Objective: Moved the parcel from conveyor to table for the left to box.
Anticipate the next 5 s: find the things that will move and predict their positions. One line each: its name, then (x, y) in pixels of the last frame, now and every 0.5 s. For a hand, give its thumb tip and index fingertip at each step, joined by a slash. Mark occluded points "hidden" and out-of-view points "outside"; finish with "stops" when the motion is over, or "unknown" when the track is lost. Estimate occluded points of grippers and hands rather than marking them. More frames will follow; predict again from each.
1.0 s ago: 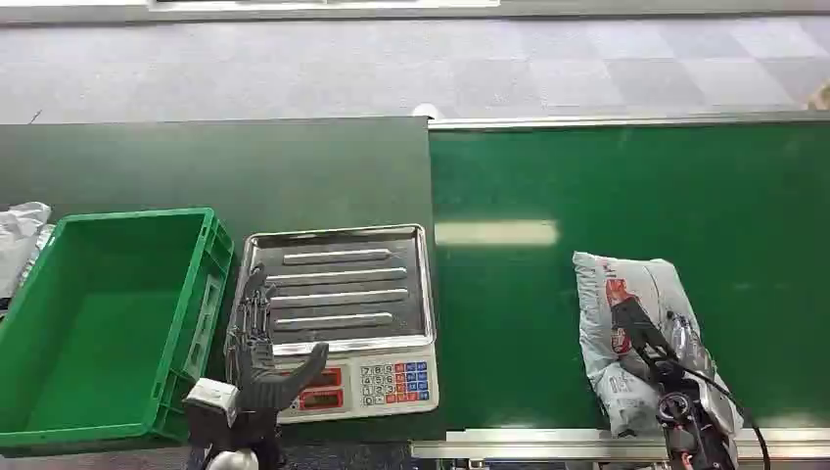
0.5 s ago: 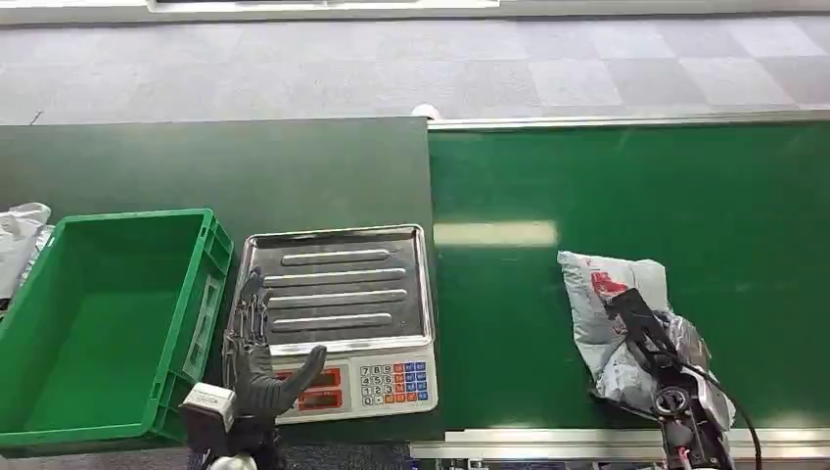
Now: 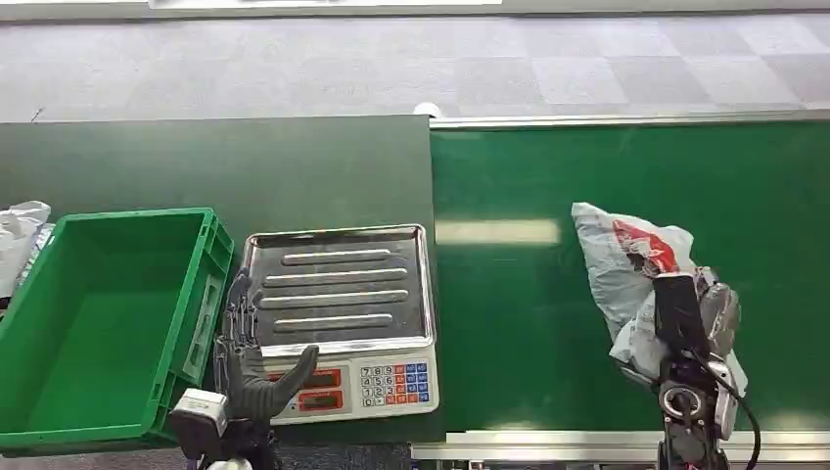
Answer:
grey plastic parcel with red print: (652, 301) (673, 257) (527, 222) (388, 263) (364, 283) (366, 291) (369, 298) (375, 304) (385, 307) (384, 303) (365, 290)
left robot hand: (313, 348)/(244, 271) (314, 334)/(245, 256) (293, 299)/(210, 225) (233, 274)/(120, 211) (213, 269)/(94, 209) (257, 285)/(161, 214) (314, 306)/(248, 221) (370, 328)/(334, 240) (425, 352)/(421, 267) (432, 335)/(437, 276) (385, 291)/(382, 256)
right robot hand: (655, 279)/(696, 270) (686, 265)/(742, 254) (530, 203)/(567, 173) (382, 237)/(377, 200) (339, 256)/(349, 178) (378, 240)/(418, 143) (431, 217)/(502, 107) (449, 210)/(535, 88) (442, 215)/(534, 81) (445, 215)/(539, 77) (451, 213)/(547, 79)

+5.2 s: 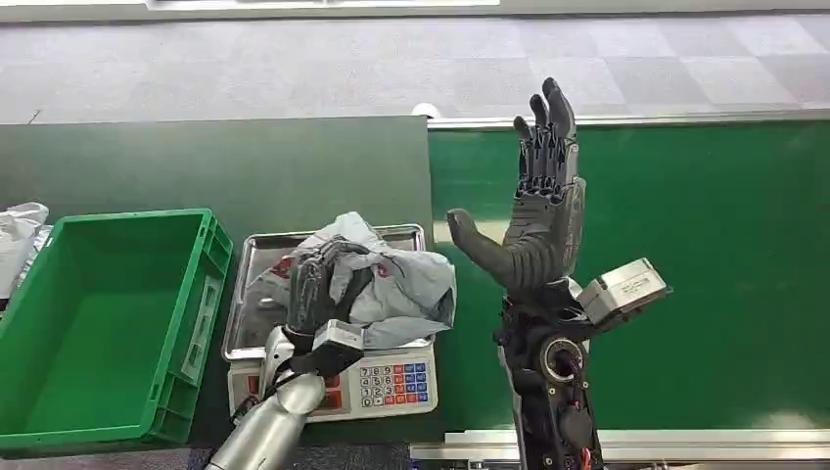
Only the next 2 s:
grey plastic parcel with red print: (358, 284) (215, 257) (126, 245) (115, 257) (118, 262)
left robot hand: (367, 273)/(361, 248) (182, 248)/(158, 229) (75, 234)/(28, 216) (86, 234)/(9, 209) (88, 234)/(1, 257)
right robot hand: (454, 213)/(550, 79) (425, 274)/(492, 174) (406, 318)/(453, 241) (402, 339)/(445, 266) (398, 344)/(441, 270)

